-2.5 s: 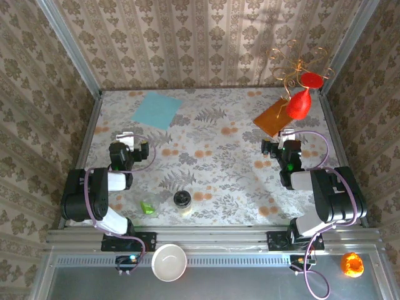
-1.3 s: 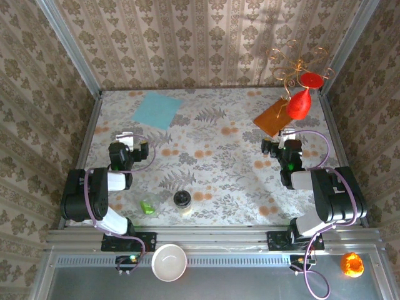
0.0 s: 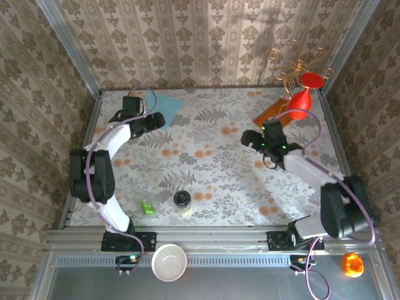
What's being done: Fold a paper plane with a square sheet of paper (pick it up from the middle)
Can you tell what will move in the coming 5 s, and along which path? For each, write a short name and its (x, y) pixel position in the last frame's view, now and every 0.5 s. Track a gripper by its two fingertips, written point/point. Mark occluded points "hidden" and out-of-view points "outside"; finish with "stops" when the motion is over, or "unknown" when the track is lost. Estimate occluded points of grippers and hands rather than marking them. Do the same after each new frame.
light blue square paper: (157, 111) (157, 111) (157, 111) (177, 123) (196, 136) (213, 147) (219, 152) (225, 157) stops
robot's left gripper: (147, 127)/(162, 121) (156, 122)/(163, 118) (160, 124)/(166, 122) (194, 144)/(198, 144) (192, 144)/(198, 143) (180, 149)/(190, 143) (179, 153)/(193, 145) (190, 155)/(204, 148) (206, 156)/(213, 152) (208, 158)/(212, 155) (208, 158)/(211, 156)
robot's right gripper: (247, 137)/(266, 144) (223, 137)/(237, 142) (223, 138)/(236, 142) (229, 137)/(242, 142) (225, 126)/(235, 128) (211, 127)/(220, 128) (216, 133)/(226, 134) (233, 146)/(241, 151) (237, 147)/(244, 150) (236, 154)/(243, 156) (232, 153)/(239, 156)

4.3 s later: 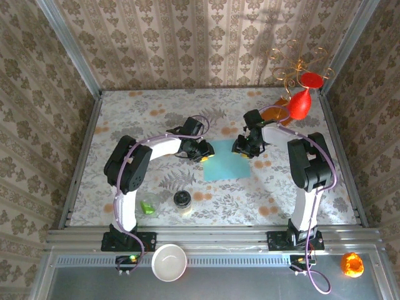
light blue square paper: (226, 159) (226, 159) (222, 156) (219, 156) (218, 156) (217, 156) (212, 151) (207, 137) (207, 132) stops
robot's left gripper: (208, 157)/(213, 155) (208, 158)/(212, 156) (209, 158)/(211, 156) (208, 156)/(213, 152) (208, 154)/(216, 145) (207, 155)/(216, 148) (206, 152)/(210, 149) (205, 130)/(207, 127) (202, 126)/(204, 123) (200, 126)/(201, 124) (200, 128)/(202, 125)
robot's right gripper: (236, 152)/(243, 154) (234, 153)/(242, 156) (228, 153)/(234, 156) (223, 152)/(229, 156) (222, 152)/(228, 155) (218, 153)/(223, 157) (231, 148)/(238, 154) (222, 134)/(231, 141) (215, 130)/(220, 137) (216, 129)/(218, 134) (216, 129)/(217, 130)

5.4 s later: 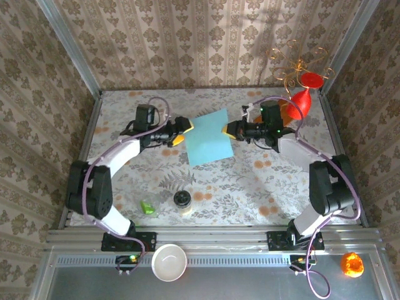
light blue square paper: (208, 137) (224, 133) (206, 154) (204, 156) stops
robot's left gripper: (184, 137)/(193, 127) (161, 149)/(174, 137) (172, 156)/(184, 145) (192, 159)/(202, 153) (193, 161)/(201, 157) (193, 161)/(200, 159) stops
robot's right gripper: (223, 130)/(223, 130) (225, 126)/(225, 127) (203, 146)/(203, 146) (210, 152)/(210, 152) (208, 151)/(211, 154) (224, 144)/(228, 147) (224, 146)/(229, 148) (224, 147)/(228, 150) (221, 151)/(225, 154) (212, 157)/(214, 158) (210, 158)/(211, 159)

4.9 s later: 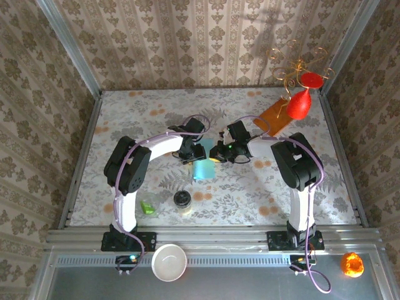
robot's left gripper: (192, 164)/(202, 161) (193, 162)/(202, 159) (190, 151)/(197, 148) (207, 162)/(207, 162) (208, 158)/(208, 158) (203, 160)/(203, 160) (184, 158)/(184, 158) (203, 156)/(204, 156) (184, 151)/(184, 150) (206, 148)/(206, 148) (192, 146)/(192, 145)

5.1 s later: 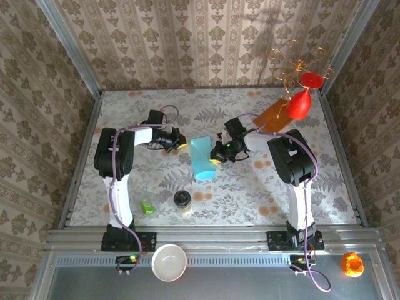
robot's left gripper: (187, 144)/(188, 144) (202, 146)/(203, 146) (187, 137)/(187, 137) (195, 142)/(196, 142) (205, 163)/(205, 163) (198, 167)/(198, 167) (198, 164)/(199, 164) (197, 175)/(198, 175) (196, 170)/(196, 170) (198, 177)/(198, 177) (187, 164)/(187, 163)

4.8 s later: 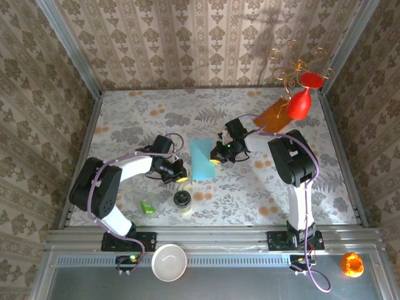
robot's left gripper: (187, 178)/(187, 177) (194, 158)/(195, 157) (200, 155)/(202, 154) (202, 154)/(203, 152) stops
robot's right gripper: (213, 162)/(214, 162) (213, 155)/(218, 157) (223, 154)/(230, 157) (225, 165)/(232, 168) (221, 170)/(226, 173) (218, 172)/(224, 175) (217, 173)/(222, 176) (216, 170)/(219, 172) (218, 171)/(219, 171) (218, 170)/(218, 171) (207, 163)/(207, 163)

